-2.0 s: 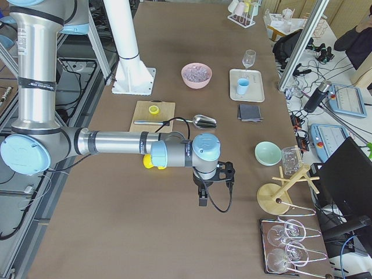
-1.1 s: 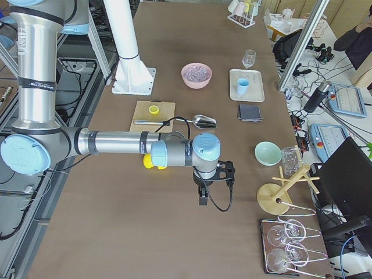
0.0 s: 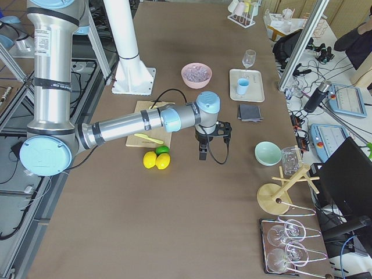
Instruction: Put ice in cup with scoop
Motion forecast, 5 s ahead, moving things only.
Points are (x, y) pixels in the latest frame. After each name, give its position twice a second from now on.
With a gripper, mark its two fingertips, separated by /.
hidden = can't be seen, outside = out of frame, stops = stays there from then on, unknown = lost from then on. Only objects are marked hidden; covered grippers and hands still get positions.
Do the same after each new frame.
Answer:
metal scoop: hidden (200, 121) (200, 121) (200, 121) (200, 121) (200, 121) (200, 121) (200, 122) (200, 120) (206, 117) (211, 113)
robot's left gripper: outside outside outside (212, 1)/(208, 5) (214, 11)/(206, 14) (214, 17)/(205, 20) (212, 24)/(202, 26) (210, 32)/(198, 35) (204, 42)/(192, 43) (204, 48)/(192, 48) (203, 54)/(191, 54)
robot's right gripper: (202, 142)/(202, 158) (195, 117)/(195, 131) (187, 109)/(187, 121) (184, 113)/(183, 125) (183, 116)/(182, 127) (182, 116)/(181, 126) (182, 117)/(181, 124) (182, 118)/(181, 124) (181, 119)/(180, 122) (184, 116)/(184, 119) (197, 121)/(199, 123)

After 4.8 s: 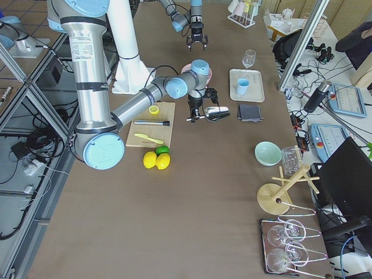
metal scoop: (212, 115) (211, 111) (210, 106) (209, 102) (203, 89) (198, 77) (194, 69) (192, 69) (191, 69) stops
robot's left gripper: (203, 51)/(191, 51) (205, 58)/(193, 58) (206, 62)/(194, 62) (207, 65)/(195, 65) (206, 66)/(194, 66) stops
robot's right gripper: (191, 119)/(192, 121) (199, 122)/(201, 125) (194, 115)/(197, 117) (195, 107)/(198, 109) (187, 87)/(190, 88) (185, 73)/(188, 74) (179, 65)/(182, 66) (180, 62)/(183, 63) (182, 62)/(185, 63) (182, 64)/(185, 65) (183, 67)/(186, 67)

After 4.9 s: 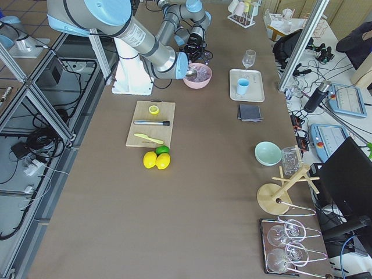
robot's right gripper: (182, 66)/(185, 67) (184, 69)/(187, 70) (186, 73)/(189, 73) (186, 77)/(190, 78) (186, 83)/(189, 83) (187, 86)/(190, 86) (188, 85)/(191, 85) (187, 86)/(190, 87) (188, 87)/(191, 87) (187, 85)/(191, 85) (191, 85)/(194, 85)

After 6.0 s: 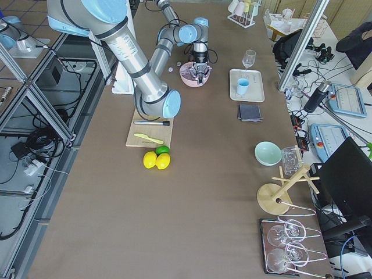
metal scoop: (199, 69) (205, 70) (211, 71) (217, 72) (223, 74) (227, 78) (227, 75) (228, 72) (228, 70) stops
robot's left gripper: (204, 69)/(192, 69) (204, 69)/(192, 69) (204, 69)/(192, 69) (204, 67)/(192, 66) (201, 60)/(189, 60) (201, 46)/(190, 47) (208, 30)/(198, 32) (209, 18)/(201, 22) (208, 9)/(202, 14) (206, 2)/(202, 7) (204, 0)/(202, 4)
robot's right gripper: (198, 84)/(201, 84) (201, 85)/(205, 85) (202, 84)/(206, 85) (206, 85)/(208, 86) (207, 82)/(208, 84) (206, 84)/(207, 86) (206, 80)/(206, 83) (209, 73)/(209, 76) (208, 66)/(208, 68) (208, 62)/(207, 65) (212, 58)/(210, 60)

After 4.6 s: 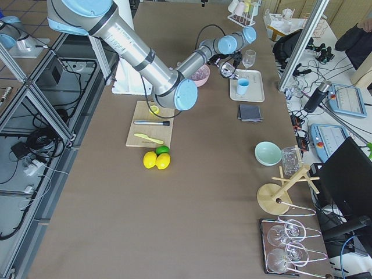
metal scoop: (226, 70) (228, 68) (229, 66) (231, 65) (231, 65) (231, 65) (231, 66) (227, 74) (218, 89) (209, 103) (206, 108)
robot's left gripper: (205, 2)/(202, 6) outside/(202, 4) outside/(203, 0) outside outside stops
robot's right gripper: (209, 61)/(208, 63) (212, 57)/(211, 60) (213, 56)/(211, 58) (212, 54)/(211, 56) (214, 53)/(212, 55) (214, 53)/(213, 55) (214, 54)/(213, 56) (212, 61)/(210, 63) (203, 81)/(202, 83) (188, 101)/(188, 104) (178, 112)/(178, 115)

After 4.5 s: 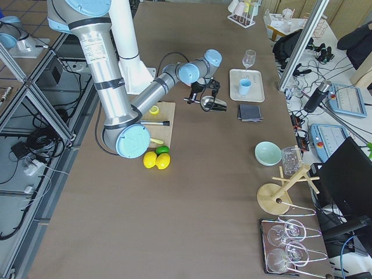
metal scoop: (209, 103) (206, 108) (203, 112) (200, 117) (201, 118) stops
robot's right gripper: (189, 100)/(188, 103) (178, 112)/(178, 115) (179, 115)/(179, 117) (181, 115)/(180, 118) (182, 116)/(182, 119) (184, 118)/(184, 121) (184, 116)/(184, 123) (190, 112)/(190, 123) (200, 124)/(201, 137) (198, 157)/(199, 173) (193, 184)/(193, 205)

